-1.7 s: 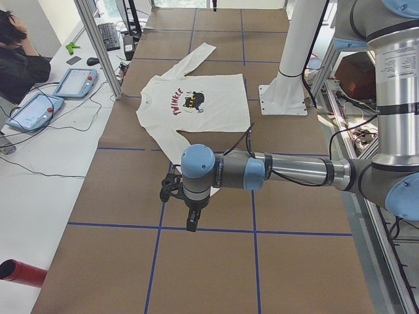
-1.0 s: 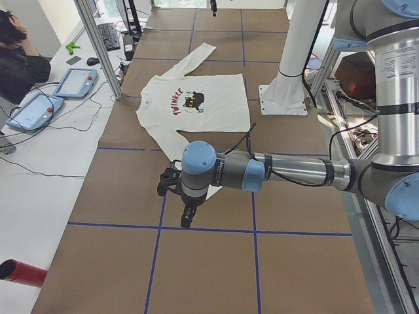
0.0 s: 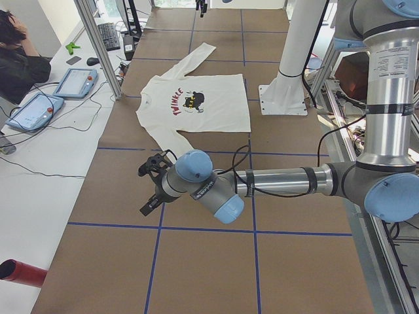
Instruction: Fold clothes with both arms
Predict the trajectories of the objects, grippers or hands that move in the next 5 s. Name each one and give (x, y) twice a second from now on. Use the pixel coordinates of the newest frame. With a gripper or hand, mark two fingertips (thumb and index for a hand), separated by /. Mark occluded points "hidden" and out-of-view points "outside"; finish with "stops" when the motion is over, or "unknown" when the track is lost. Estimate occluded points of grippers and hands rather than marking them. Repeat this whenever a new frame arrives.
person's hand: (14, 26)/(9, 18) (12, 26)/(6, 17) (10, 27)/(5, 17) (9, 29)/(3, 19) (8, 30)/(3, 21) (8, 31)/(3, 21) (7, 32)/(3, 22) (6, 35)/(4, 26) (4, 39)/(6, 30) (4, 39)/(8, 31) (5, 36)/(10, 30)
robot's right gripper: (202, 18)/(197, 12) (199, 26)/(197, 20) (200, 42)/(199, 37) (201, 43)/(201, 40) (202, 44)/(202, 40) (203, 44)/(202, 41) (204, 45)/(203, 42) (204, 46)/(203, 43) (203, 45)/(203, 45) (200, 40)/(200, 40) (189, 42)/(190, 42)

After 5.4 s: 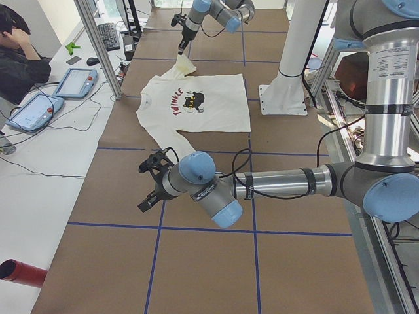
person's hand: (5, 34)/(12, 28) (13, 32)/(17, 25) (21, 31)/(21, 22) (21, 33)/(19, 25) (13, 40)/(11, 34) (11, 43)/(12, 39) (14, 44)/(22, 41) stops
robot's left gripper: (143, 205)/(162, 189) (144, 204)/(163, 188) (145, 205)/(163, 189) (145, 206)/(163, 189) (144, 203)/(162, 187) (155, 187)/(172, 173) (173, 186)/(187, 172) (194, 190)/(207, 177) (204, 190)/(216, 181) (209, 190)/(222, 182) (211, 191)/(223, 183)
robot's right gripper: (180, 55)/(180, 55) (170, 81)/(170, 81) (176, 96)/(176, 96) (173, 98)/(177, 93) (162, 84)/(170, 76) (166, 58)/(169, 49) (178, 36)/(177, 29) (190, 27)/(188, 21) (194, 24)/(192, 18) stops

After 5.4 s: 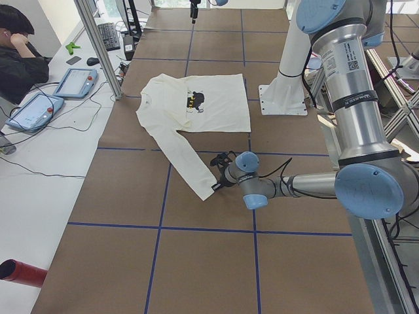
cream long-sleeve printed shirt: (189, 114) (188, 113) (188, 111) (188, 109) (188, 105) stops
person's hand: (16, 43)/(24, 41) (16, 43)/(24, 41) (16, 43)/(24, 41) (16, 43)/(24, 40) (15, 43)/(23, 39) (16, 42)/(21, 36) (17, 40)/(17, 32) (17, 40)/(15, 32) (17, 39)/(14, 32) (16, 39)/(12, 31) (14, 37)/(7, 29)
robot's left gripper: (214, 189)/(220, 185) (215, 181)/(216, 181) (201, 151)/(201, 151) (177, 113)/(177, 113) (161, 77)/(161, 77) (179, 64)/(179, 63) (193, 69)/(195, 67) (186, 75)/(193, 65) (183, 84)/(192, 74) (185, 90)/(195, 81) (178, 96)/(190, 87)
robot's right gripper: (194, 24)/(192, 19) (194, 24)/(192, 19) (197, 22)/(195, 16) (204, 20)/(202, 14) (204, 20)/(202, 14) (203, 19)/(202, 13) (203, 19)/(201, 13) (201, 19)/(199, 13) (198, 22)/(196, 17) (192, 41)/(191, 34) (185, 61)/(184, 52)

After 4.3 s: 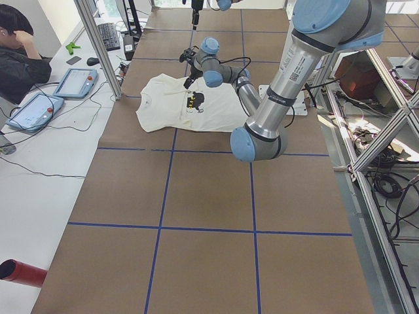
person's hand: (17, 39)/(14, 32) (15, 38)/(9, 30) (12, 36)/(4, 27) (9, 36)/(1, 28) (7, 37)/(1, 29) stops
robot's left gripper: (186, 88)/(196, 78) (181, 94)/(192, 85) (176, 99)/(188, 89) (166, 116)/(177, 106) stops
robot's right gripper: (195, 31)/(193, 25) (187, 53)/(187, 46) (182, 72)/(181, 62) (185, 81)/(183, 71) (193, 89)/(190, 80) (195, 90)/(193, 83) (197, 91)/(196, 86) (198, 91)/(196, 87) (197, 89)/(197, 88) (196, 89)/(196, 89) (190, 83)/(190, 83)

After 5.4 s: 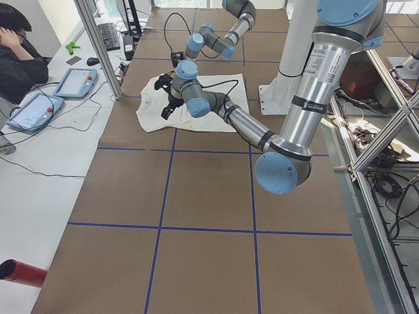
robot's left gripper: (166, 118)/(177, 107) (166, 118)/(177, 107) (166, 118)/(177, 106) (171, 116)/(181, 104) (195, 114)/(202, 100) (224, 119)/(225, 105) (244, 130)/(243, 119) (247, 132)/(246, 124) (247, 132)/(246, 124) (246, 130)/(246, 124) (246, 128)/(245, 127)
robot's right gripper: (182, 76)/(182, 76) (178, 71)/(178, 71) (176, 74)/(176, 69) (181, 72)/(181, 63) (205, 73)/(207, 67) (226, 72)/(229, 68) (230, 73)/(234, 68) stops

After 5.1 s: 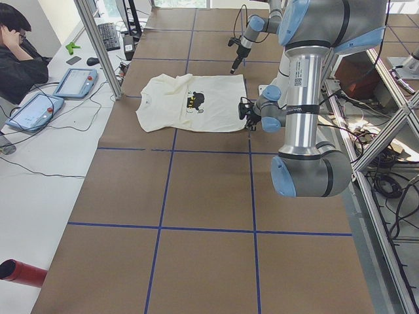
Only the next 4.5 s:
cream long-sleeve printed shirt: (191, 103) (191, 103) (191, 103) (191, 103) (191, 103) (191, 103) (191, 102) (191, 101) (195, 99) (210, 97)
robot's left gripper: (246, 128)/(245, 127) (246, 126)/(246, 126) (246, 125)/(246, 125) (246, 125)/(246, 125) (246, 125)/(246, 124) (246, 125)/(246, 124) (246, 125)/(246, 124) (246, 124)/(246, 124) (251, 106)/(251, 105) (257, 81)/(257, 81)
robot's right gripper: (232, 74)/(235, 69) (238, 77)/(242, 72) (240, 77)/(243, 72) (242, 77)/(244, 73) (242, 78)/(243, 75) (241, 78)/(243, 75) (240, 76)/(241, 75) (240, 75)/(240, 75) (242, 64)/(242, 64) (250, 41)/(250, 41)

